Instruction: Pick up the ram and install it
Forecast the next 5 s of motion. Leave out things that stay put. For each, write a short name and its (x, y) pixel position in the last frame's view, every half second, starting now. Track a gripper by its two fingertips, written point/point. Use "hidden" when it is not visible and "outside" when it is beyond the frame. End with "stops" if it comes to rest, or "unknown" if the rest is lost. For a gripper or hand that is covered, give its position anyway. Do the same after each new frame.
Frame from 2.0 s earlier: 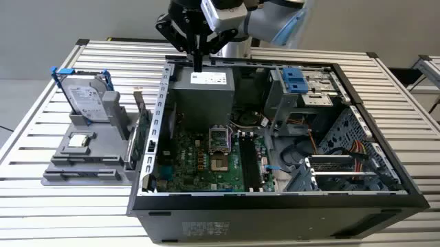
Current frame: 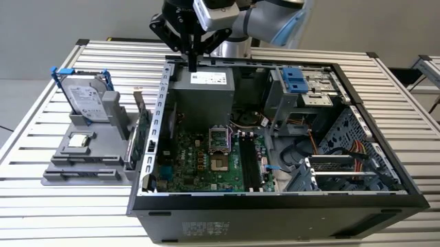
gripper: (193, 69)/(193, 69) (189, 69)/(189, 69) (185, 69)/(185, 69) (180, 68)/(180, 68) (176, 68)/(176, 68) (171, 68)/(171, 68) (166, 68)/(166, 68) (161, 68)/(161, 68) (156, 68)/(156, 68) (151, 68)/(151, 68) (146, 67)/(146, 67)

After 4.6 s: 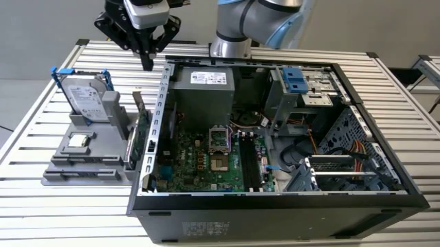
gripper: (150, 68)/(150, 68) (145, 67)/(145, 67) (139, 67)/(139, 67) (134, 67)/(134, 67) (128, 67)/(128, 67) (123, 67)/(123, 67) (117, 67)/(117, 67) (112, 67)/(112, 67) (106, 66)/(106, 66) (100, 66)/(100, 66) (94, 66)/(94, 66)

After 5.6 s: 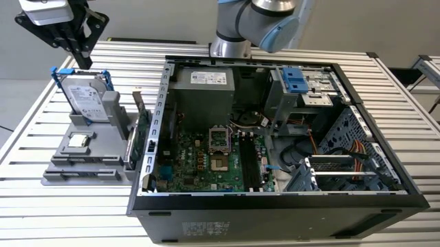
gripper: (87, 66)/(87, 66) (80, 66)/(80, 66) (75, 65)/(75, 65) (71, 65)/(71, 65) (67, 65)/(67, 65) stops

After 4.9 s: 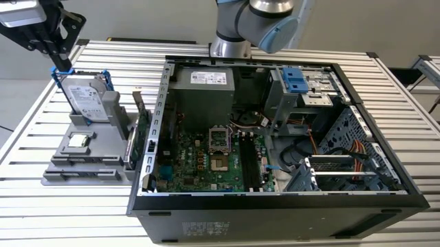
gripper: (65, 68)/(65, 68) (65, 69)/(65, 69) (65, 70)/(65, 70) (65, 71)/(65, 71) (65, 72)/(65, 72) (65, 73)/(65, 73) (65, 74)/(65, 74) (64, 76)/(64, 76) (62, 79)/(62, 79) (61, 82)/(61, 82) (59, 86)/(59, 86)

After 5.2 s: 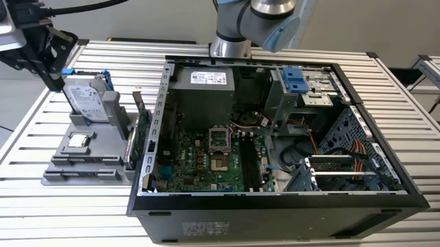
gripper: (58, 87)/(58, 87) (56, 90)/(56, 90) (53, 91)/(53, 91) (51, 93)/(51, 93) (45, 95)/(45, 95) (40, 97)/(40, 97) (36, 98)/(36, 98) (35, 99)/(35, 99) (35, 101)/(35, 101) stops

